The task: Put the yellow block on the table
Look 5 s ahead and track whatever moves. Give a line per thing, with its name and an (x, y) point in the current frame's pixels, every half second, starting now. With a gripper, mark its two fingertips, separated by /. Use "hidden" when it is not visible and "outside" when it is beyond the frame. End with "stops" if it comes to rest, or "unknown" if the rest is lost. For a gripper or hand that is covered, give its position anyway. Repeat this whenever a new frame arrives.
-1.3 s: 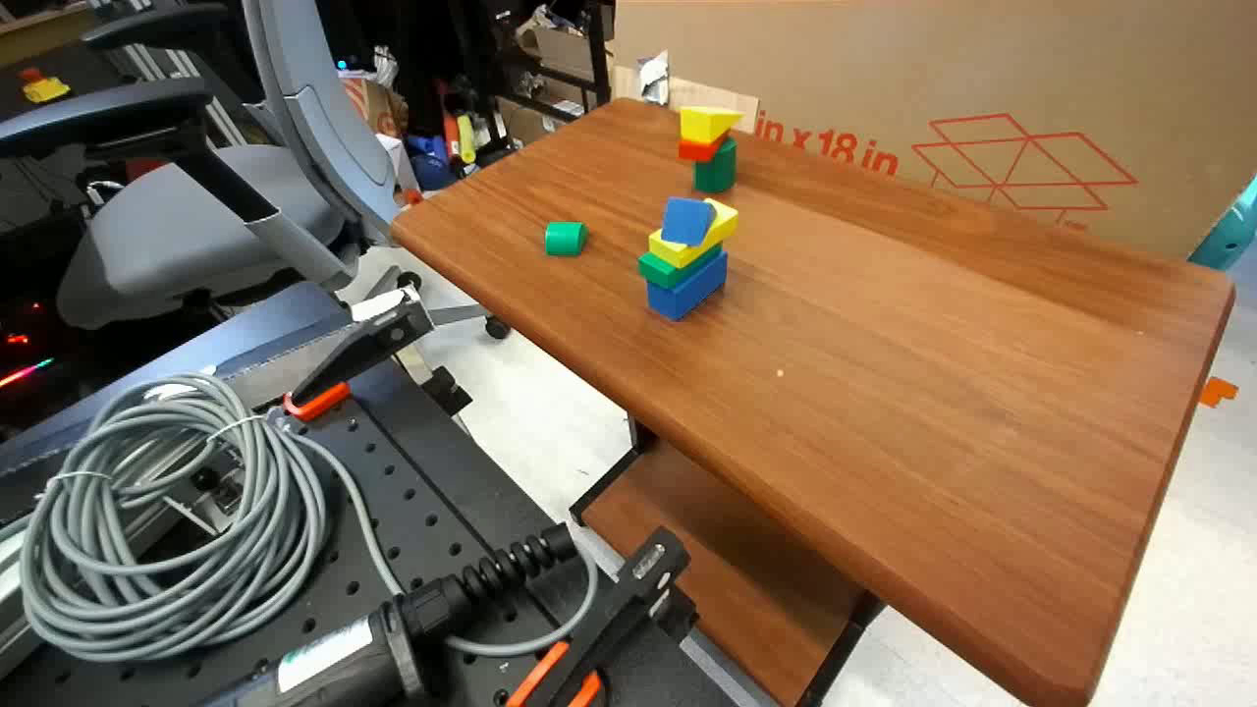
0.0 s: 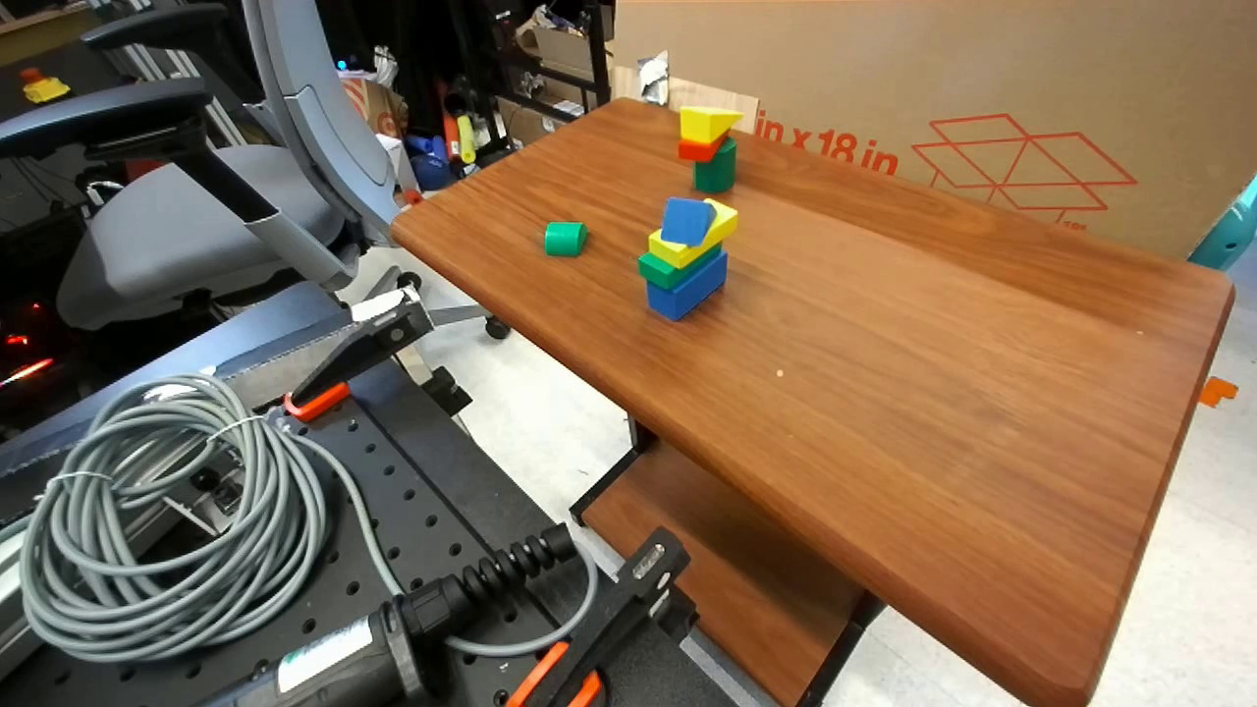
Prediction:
yellow wedge block: (707, 124) (707, 124) (707, 124) (707, 124) (707, 124) (707, 124) (707, 124) (708, 120) (708, 113) (709, 107) (746, 106)
robot gripper: outside outside outside outside outside (652, 33)/(735, 48) (662, 81)/(744, 94) (670, 105)/(742, 115) (676, 114)/(731, 121) (683, 123)/(720, 127) (715, 128)/(762, 132)

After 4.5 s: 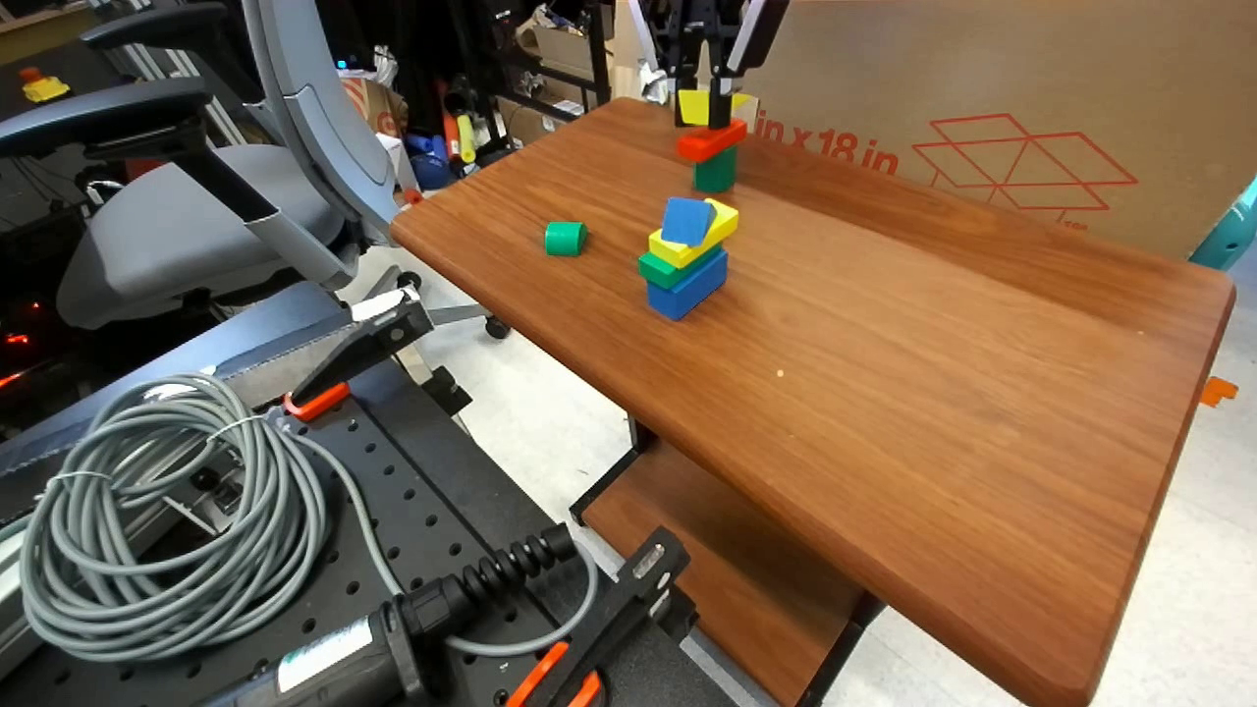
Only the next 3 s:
yellow wedge block: (709, 106) (753, 110) (847, 166) (878, 229) (885, 248) (891, 267) (896, 281)
robot gripper: (683, 124)/(719, 128) (721, 132)/(769, 136) (808, 189)/(865, 197) (838, 241)/(898, 256) (836, 212)/(931, 230) (833, 183)/(964, 204) (831, 161)/(988, 185)

